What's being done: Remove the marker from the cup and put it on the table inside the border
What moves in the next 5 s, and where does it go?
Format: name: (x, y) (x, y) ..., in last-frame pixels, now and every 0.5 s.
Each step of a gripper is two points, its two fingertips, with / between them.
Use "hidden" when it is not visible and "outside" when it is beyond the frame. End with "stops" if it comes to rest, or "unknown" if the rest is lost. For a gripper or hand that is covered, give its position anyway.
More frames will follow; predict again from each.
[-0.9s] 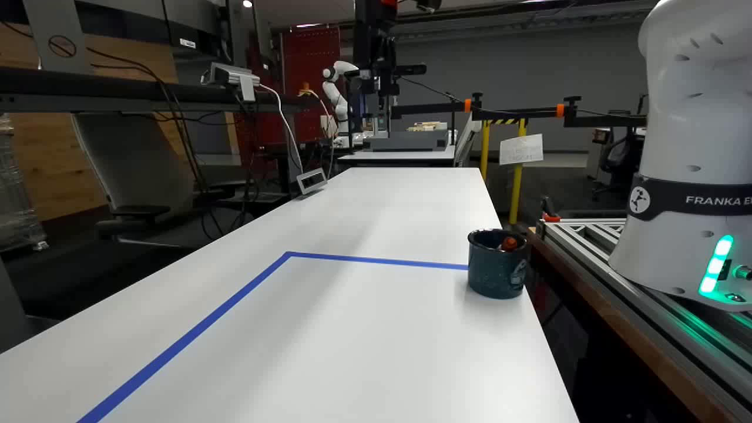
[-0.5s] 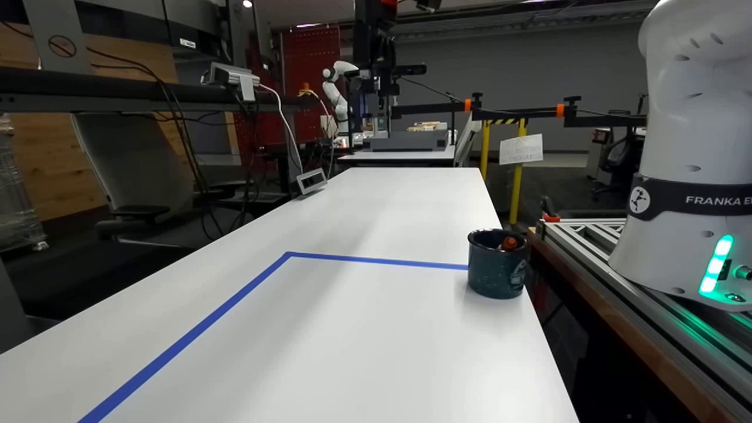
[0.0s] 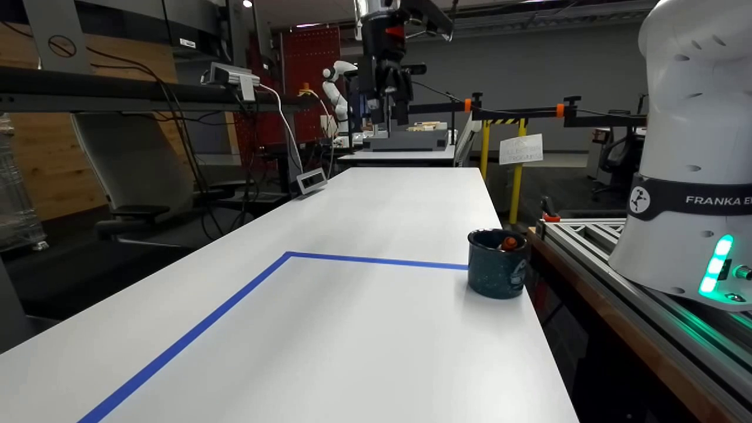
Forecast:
gripper: (402, 125)/(380, 124) (447, 169)/(414, 171) (471, 192)/(427, 193) (477, 193)/(433, 198) (502, 189)/(458, 199) (511, 195)/(464, 204) (520, 210)/(471, 221) (524, 220)/(476, 233) (518, 231)/(486, 239) (518, 232)/(489, 239) (518, 239)/(492, 246)

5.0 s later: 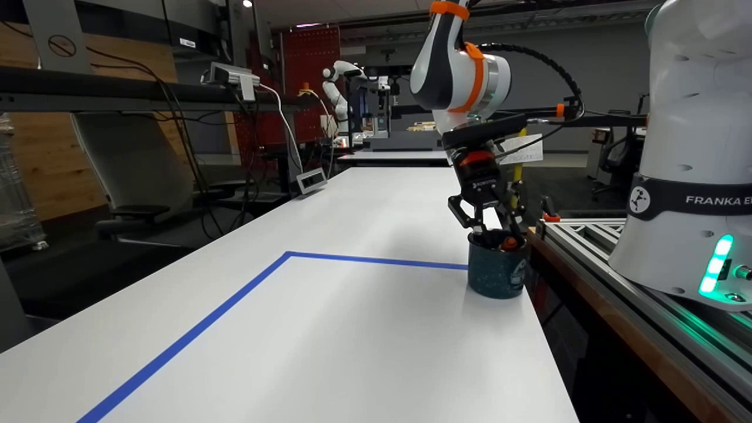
red-capped marker: (498, 260) (499, 261) (499, 259) (494, 247) (474, 220) (435, 218) (410, 233) (405, 274) (404, 296) (410, 297) (416, 296)
gripper: (518, 239)/(492, 246) (520, 247)/(494, 253) (513, 252)/(502, 255) (508, 243)/(497, 245) (487, 204)/(476, 206) (443, 183)/(431, 182) (417, 242)/(405, 242) (414, 288)/(404, 290) (409, 299)/(395, 302) (429, 277)/(390, 287) (442, 229)/(407, 240)

